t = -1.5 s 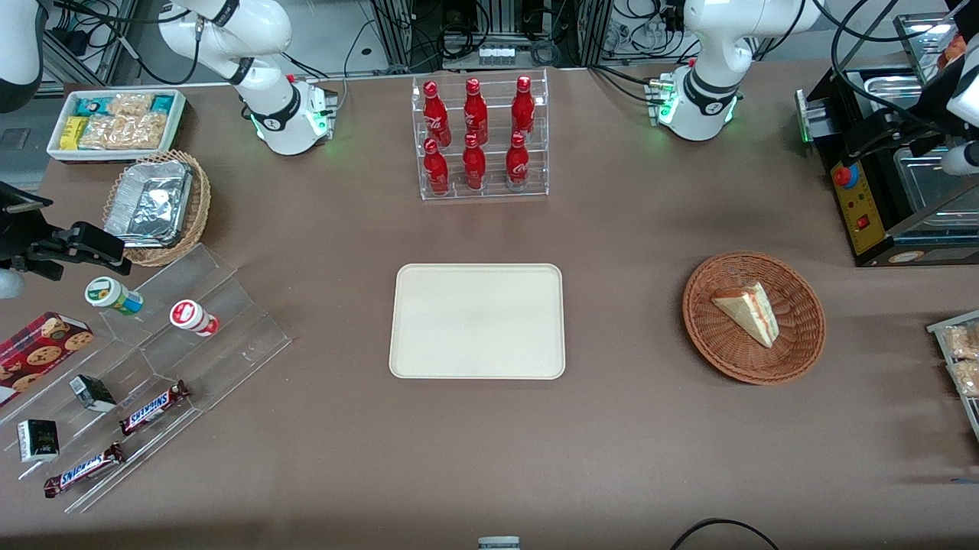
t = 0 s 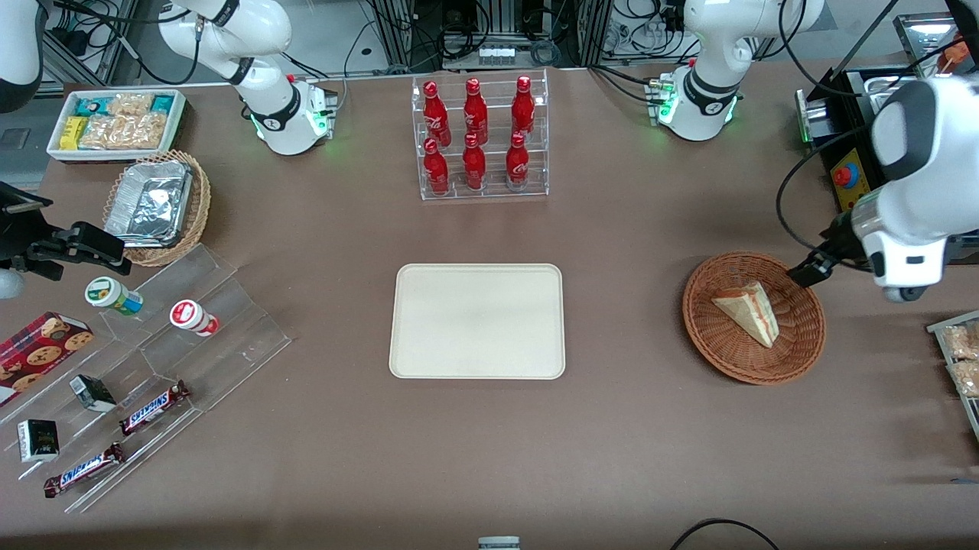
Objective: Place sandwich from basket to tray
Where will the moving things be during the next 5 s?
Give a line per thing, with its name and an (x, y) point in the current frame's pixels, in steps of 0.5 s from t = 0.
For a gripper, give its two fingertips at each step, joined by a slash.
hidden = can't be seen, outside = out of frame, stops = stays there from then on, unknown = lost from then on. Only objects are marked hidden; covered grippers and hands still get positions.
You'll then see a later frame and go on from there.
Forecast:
triangular sandwich: (750, 312) (750, 312) (750, 312) (750, 312) (750, 312) (750, 312) (752, 299) (714, 297) (641, 304) (567, 308) (527, 313)
gripper: (793, 275)/(824, 238) (769, 301)/(789, 264) (753, 311)/(771, 277) (747, 316)/(766, 282) (742, 313)/(755, 290) (744, 304)/(749, 297) (750, 291)/(755, 284) (713, 285)/(720, 279) (631, 276)/(640, 272) (561, 285)/(571, 283) (525, 292)/(535, 291)

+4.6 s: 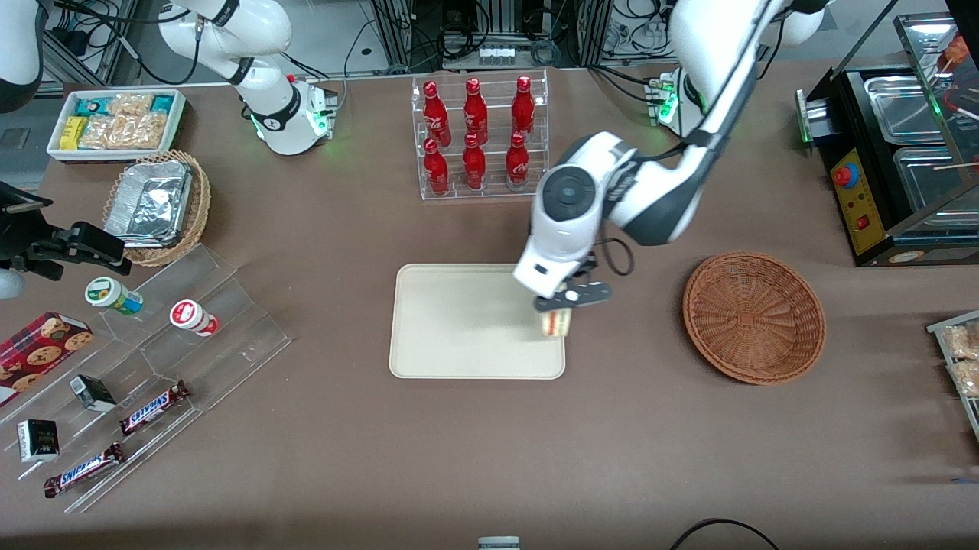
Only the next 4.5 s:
triangular sandwich: (555, 306) (527, 314) (525, 324) stops
gripper: (552, 284)/(563, 282) (524, 295)/(534, 293) (524, 306)/(533, 305) (521, 312)/(535, 309) (510, 310)/(551, 298) (565, 286)/(613, 263) (650, 224)/(704, 196) (756, 206)/(814, 183) (829, 178)/(890, 163) unknown

